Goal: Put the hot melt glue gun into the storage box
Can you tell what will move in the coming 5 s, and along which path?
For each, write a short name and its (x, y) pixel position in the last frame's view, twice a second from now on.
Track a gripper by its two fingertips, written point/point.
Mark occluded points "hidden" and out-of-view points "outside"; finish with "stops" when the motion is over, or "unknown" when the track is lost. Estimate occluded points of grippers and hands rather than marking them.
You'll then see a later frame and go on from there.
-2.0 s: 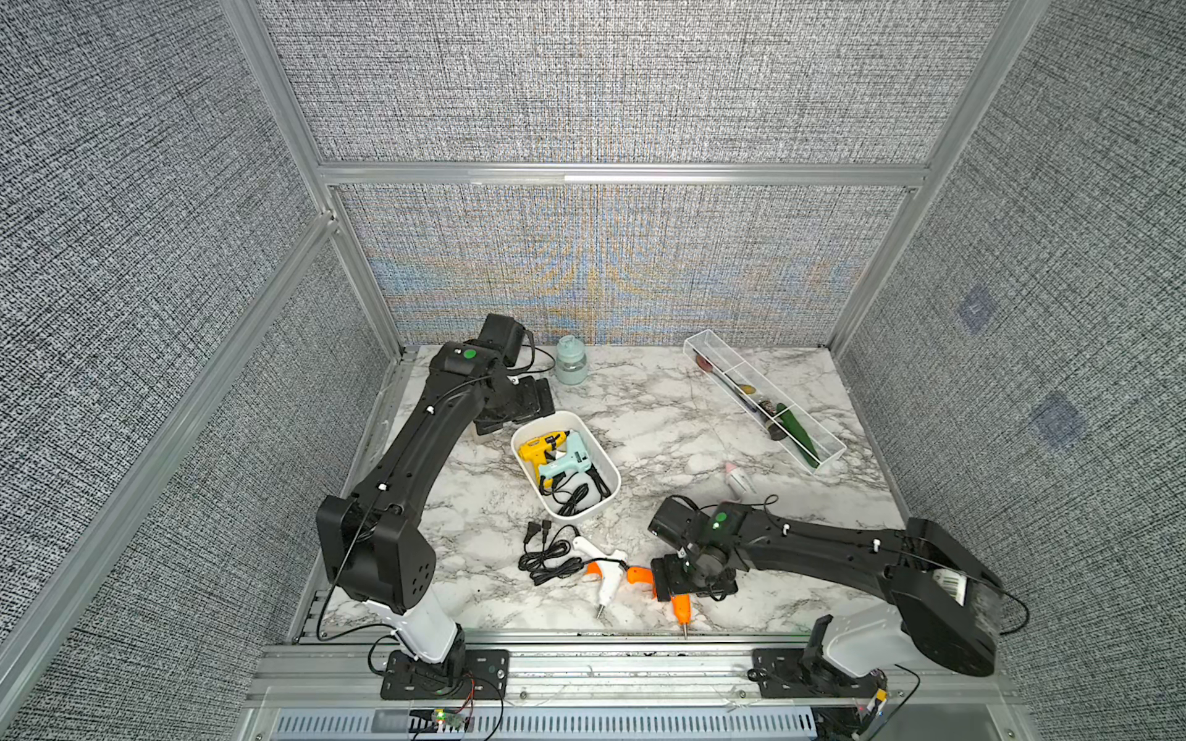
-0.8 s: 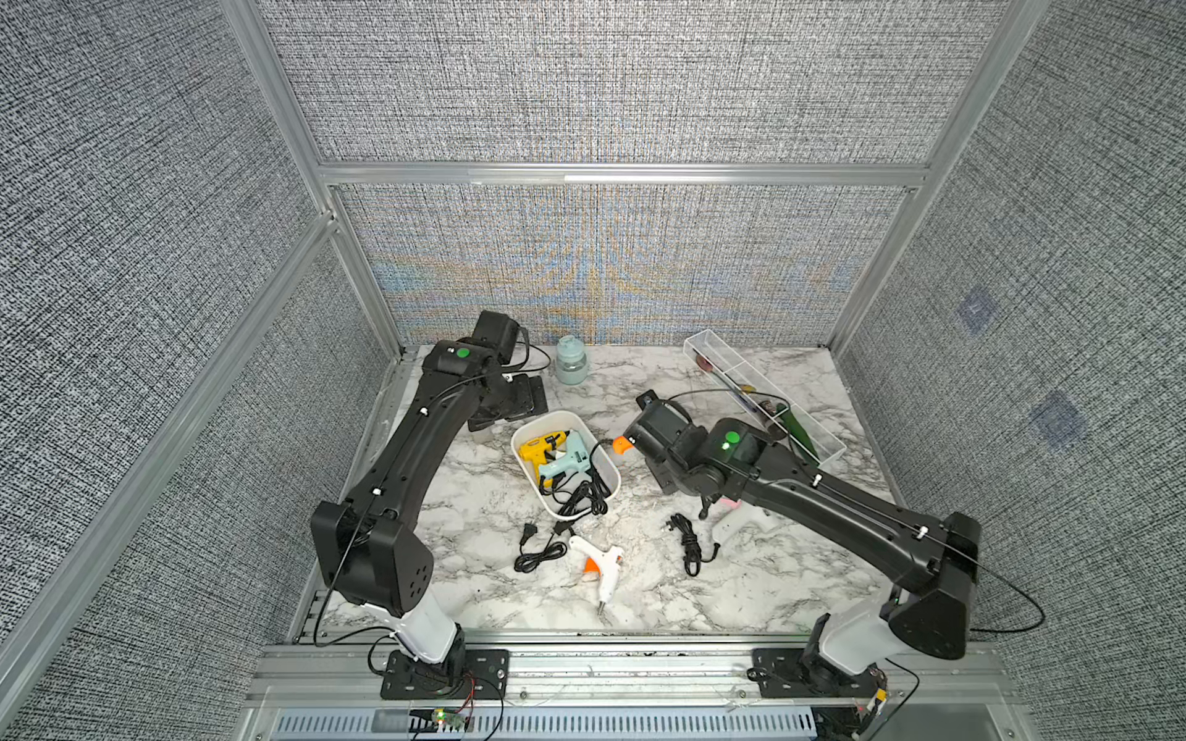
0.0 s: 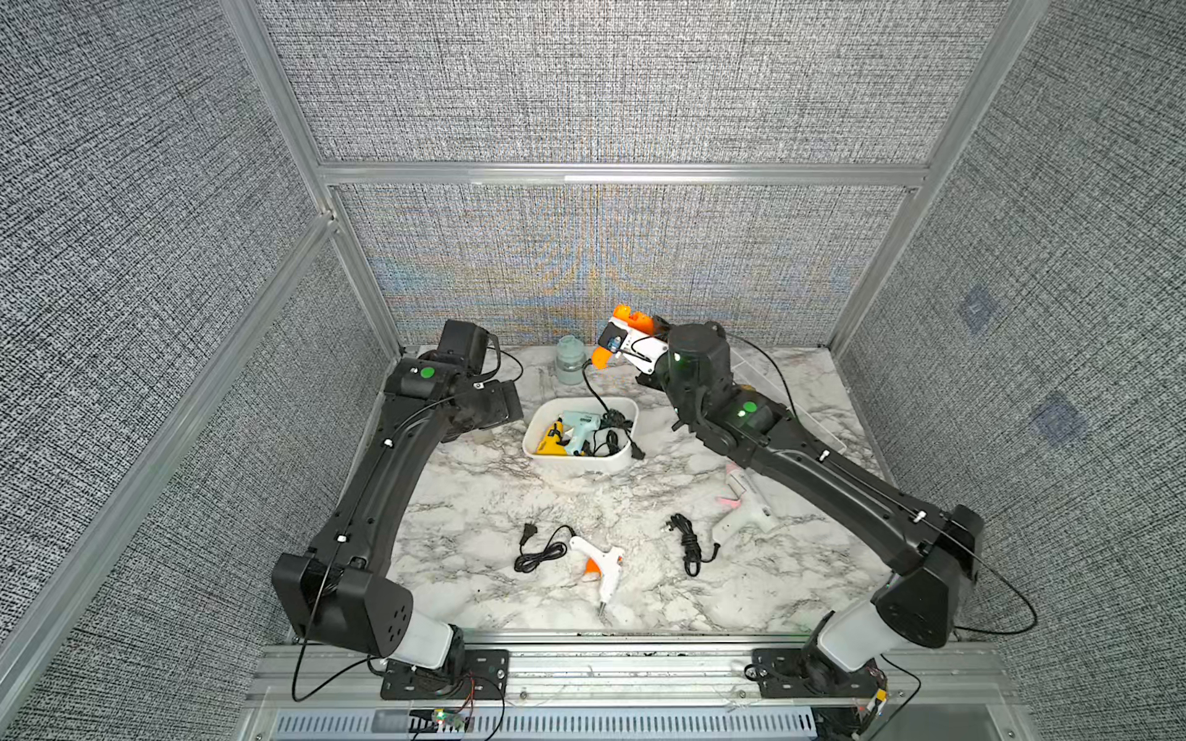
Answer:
orange glue gun: (625, 332) (626, 356) (646, 378) (640, 382) (602, 342) (582, 332) (565, 413) (547, 445) (549, 438) (544, 441) (534, 439)
white storage box: (580, 433) (561, 448) stops
robot's left gripper: (465, 425)/(513, 410) (460, 430)/(509, 414) (461, 426)/(509, 410) (462, 424)/(510, 408) (441, 426)/(491, 408) (431, 435)/(481, 415) (429, 439)/(479, 419) stops
robot's right gripper: (646, 334)/(656, 319) (649, 358)/(657, 342) (668, 392)/(677, 375) (665, 384)/(672, 366) (621, 325)/(624, 307) (596, 320)/(597, 303) (582, 402)/(577, 388) (564, 430)/(558, 415) (566, 423)/(560, 410) (560, 430)/(554, 417) (554, 438)/(538, 403)

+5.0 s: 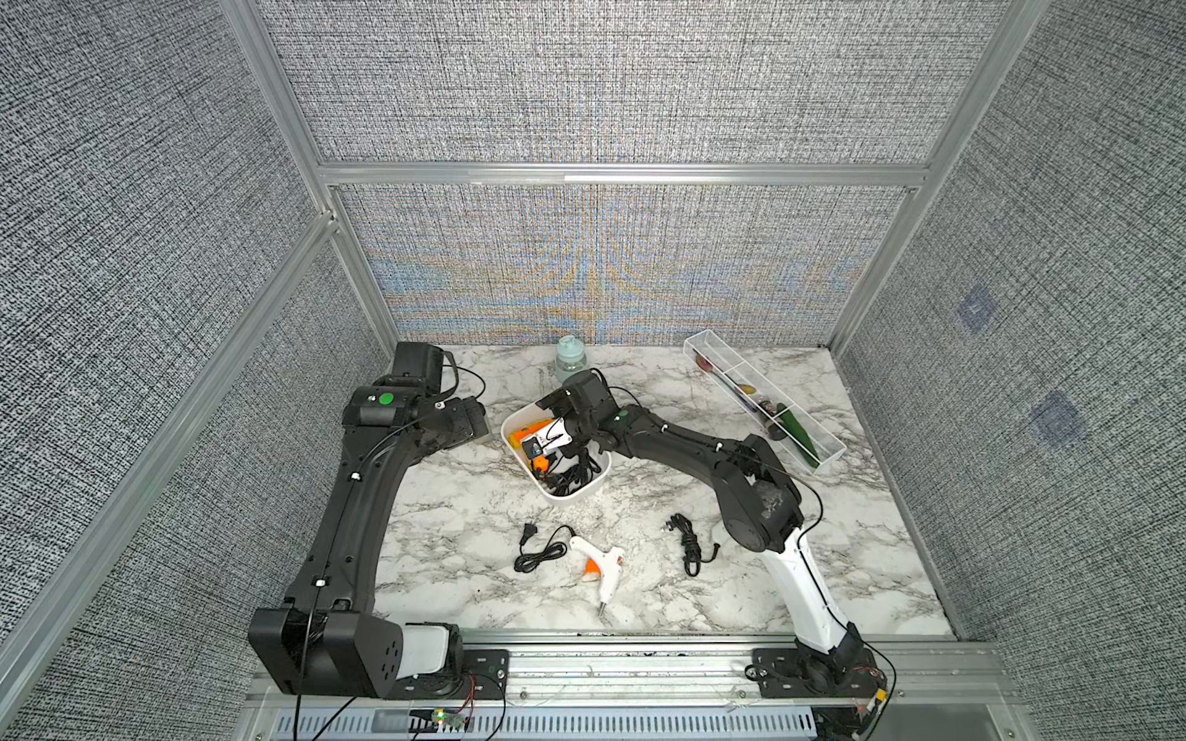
white glue gun with orange trigger: (600, 565) (600, 565) (600, 565) (600, 565) (600, 565) (600, 565) (600, 565) (612, 532) (627, 426) (594, 371) (579, 376)
robot's left gripper: (428, 446)/(477, 426) (428, 446)/(477, 426) (427, 447)/(477, 426) (499, 483)/(545, 479) (588, 548)/(631, 569) (605, 552)/(640, 570) (604, 549)/(627, 565) (619, 522)/(635, 532) (625, 396)/(640, 388) (574, 363)/(579, 347) (549, 381)/(552, 365)
robot's right gripper: (554, 438)/(538, 403) (546, 437)/(530, 400) (536, 427)/(523, 389) (600, 322)/(633, 279) (682, 323)/(734, 301) (703, 335)/(757, 317) (714, 337)/(768, 319) (714, 336)/(767, 319) (711, 340)/(764, 324) (710, 348)/(762, 332) (701, 351)/(752, 334)

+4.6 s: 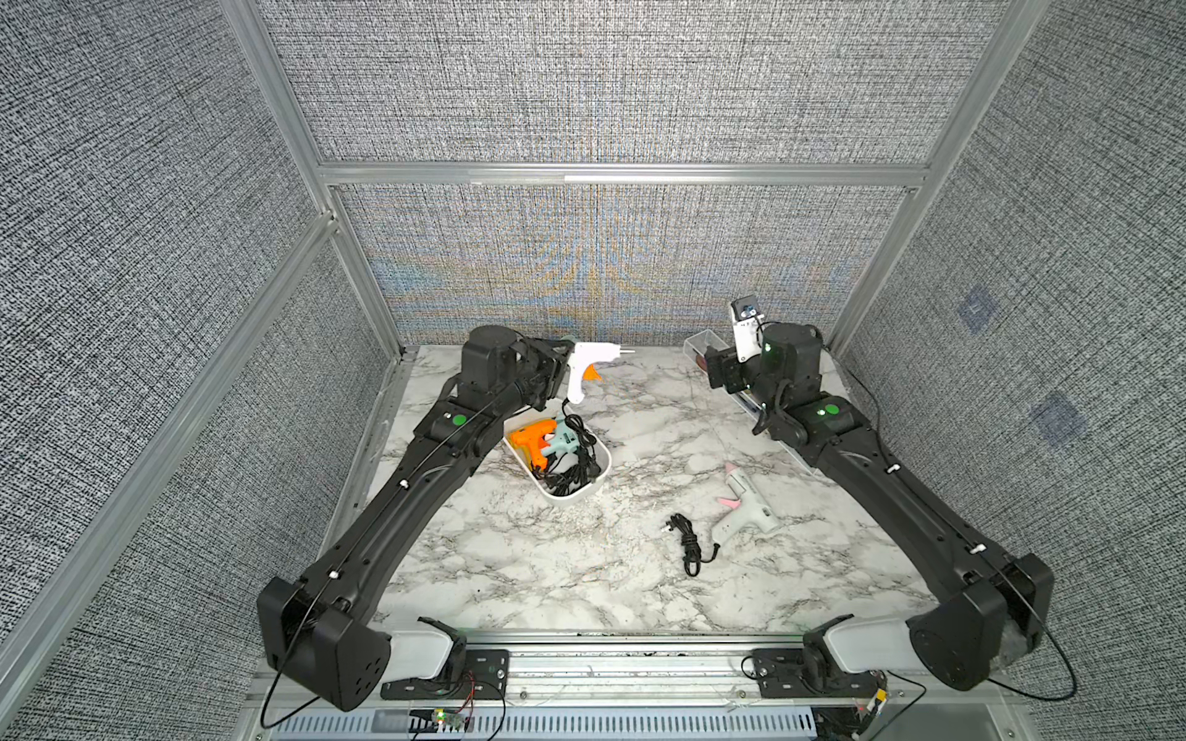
white glue gun with orange trigger: (589, 363) (578, 378) (570, 396) (539, 412) (538, 429) (549, 415) (559, 407) (565, 415) (565, 429) stops
robot's left gripper: (566, 359)/(570, 343) (550, 387)/(554, 371) (560, 406)/(559, 389) (524, 424)/(522, 408) (520, 440)/(521, 423) (535, 425)/(535, 410) (548, 412)/(546, 397) (550, 425)/(547, 410) (549, 435)/(546, 418) (546, 441)/(544, 420) (553, 448)/(551, 415)
robot's right gripper: (709, 348)/(761, 332) (701, 352)/(751, 335) (700, 356)/(749, 339) (698, 356)/(748, 339) (696, 364)/(745, 347) stops

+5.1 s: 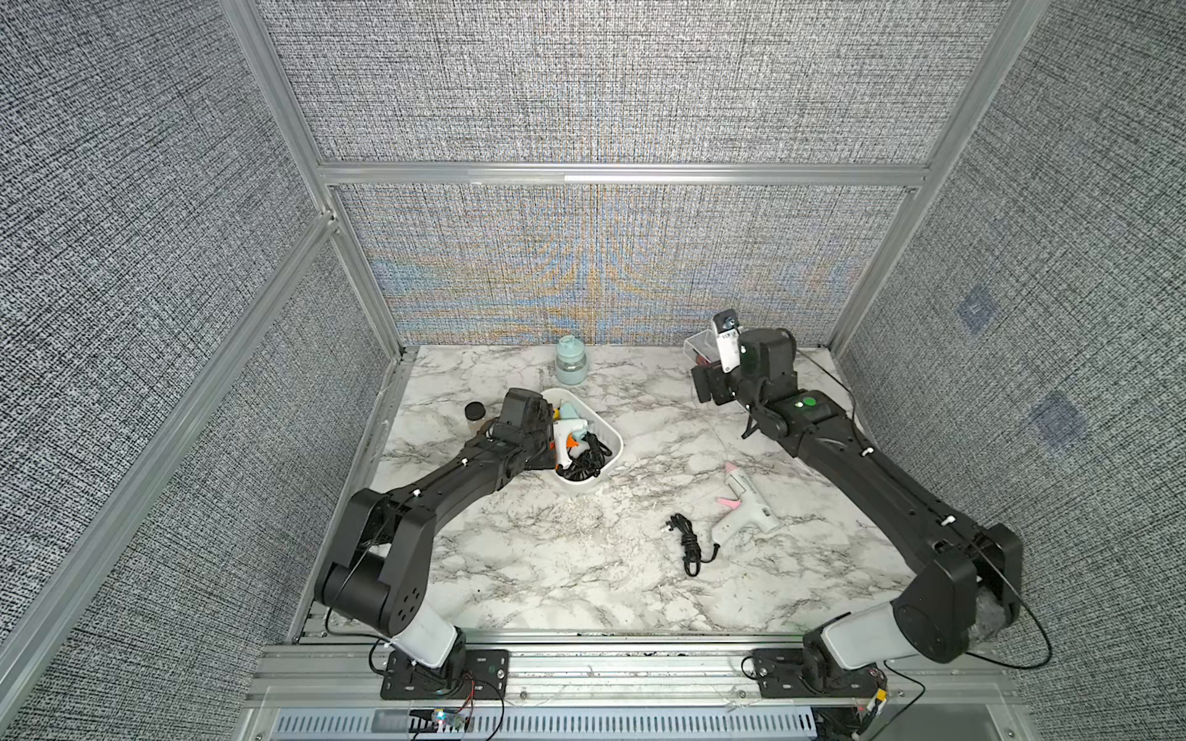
white glue gun with pink trigger: (743, 506) (743, 506) (743, 506) (739, 496) (701, 426) (636, 375) (594, 359) (571, 370) (575, 421) (552, 405) (556, 417)
robot's left gripper: (550, 449)/(549, 411) (534, 421)/(540, 374) (478, 409)/(511, 370) (472, 413)/(508, 377) (464, 414)/(501, 377) (451, 419)/(487, 381) (428, 435)/(467, 394) stops
robot's right gripper: (698, 368)/(747, 351) (702, 419)/(749, 427) (734, 485)/(783, 490) (729, 491)/(758, 490) (704, 394)/(724, 390) (621, 344)/(632, 323) (568, 332)/(570, 309) (549, 365)/(547, 342) (552, 419)/(548, 398) (522, 393)/(518, 371) (530, 411)/(526, 390)

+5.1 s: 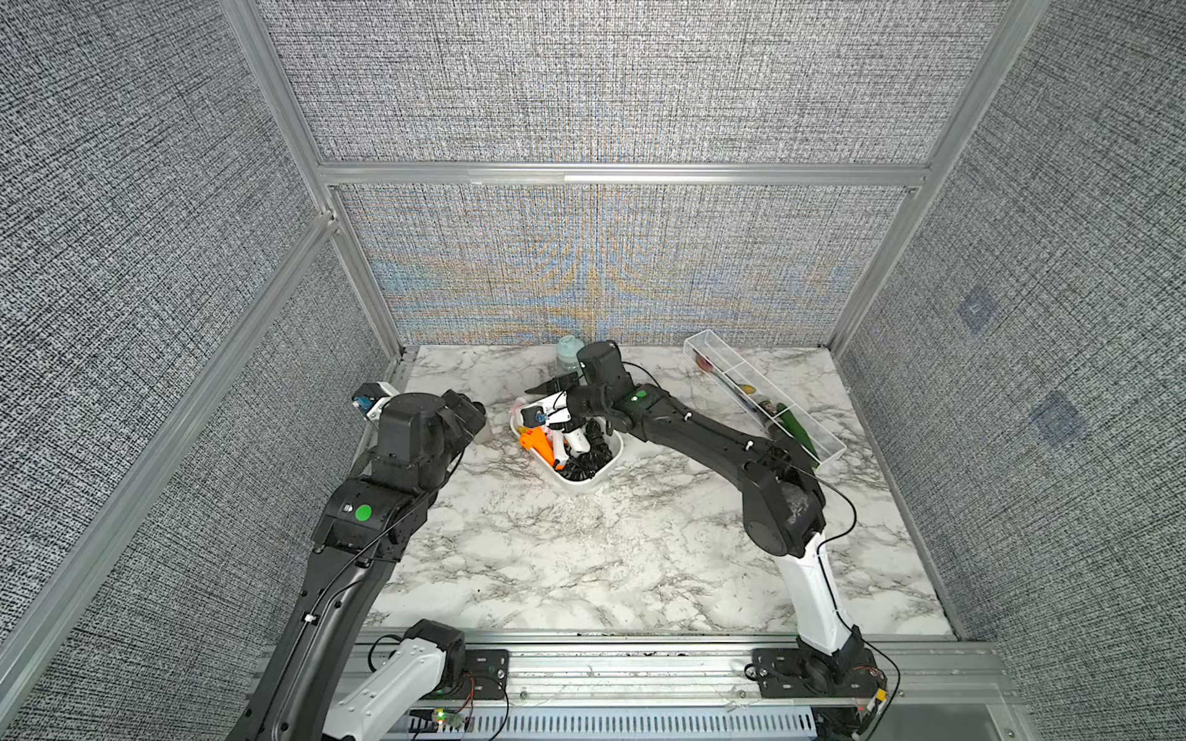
robot's left gripper: (426, 438)/(465, 398) (428, 438)/(466, 398) (429, 435)/(468, 395) (429, 438)/(468, 398) (430, 438)/(469, 399) (502, 390)/(530, 379) (553, 401)/(556, 400) (545, 416)/(548, 415) (536, 395)/(543, 392) (515, 389)/(521, 386) (509, 394)/(514, 391)
robot's right gripper: (532, 413)/(528, 392) (539, 423)/(535, 402) (543, 423)/(541, 403) (544, 424)/(538, 381) (540, 413)/(535, 367) (582, 388)/(600, 345) (609, 392)/(638, 364) (612, 401)/(641, 376) (598, 401)/(624, 381) (582, 392)/(583, 392) (576, 428)/(577, 427)

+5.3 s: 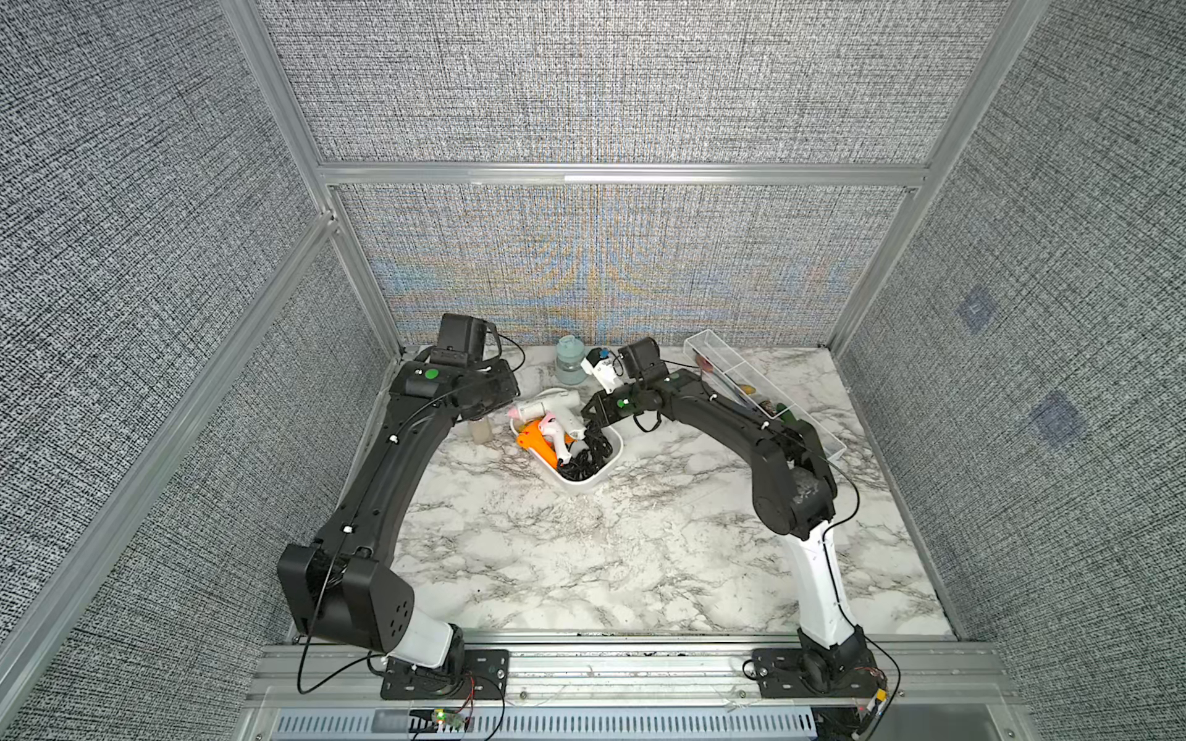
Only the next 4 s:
robot's left gripper: (505, 392)/(510, 390) (458, 393)/(496, 380) (390, 449)/(442, 433) (379, 477)/(425, 454) (407, 456)/(453, 443) stops
robot's right gripper: (582, 414)/(583, 413) (616, 388)/(629, 381) (751, 420)/(787, 418) (763, 436)/(799, 437) (760, 448)/(801, 450) stops

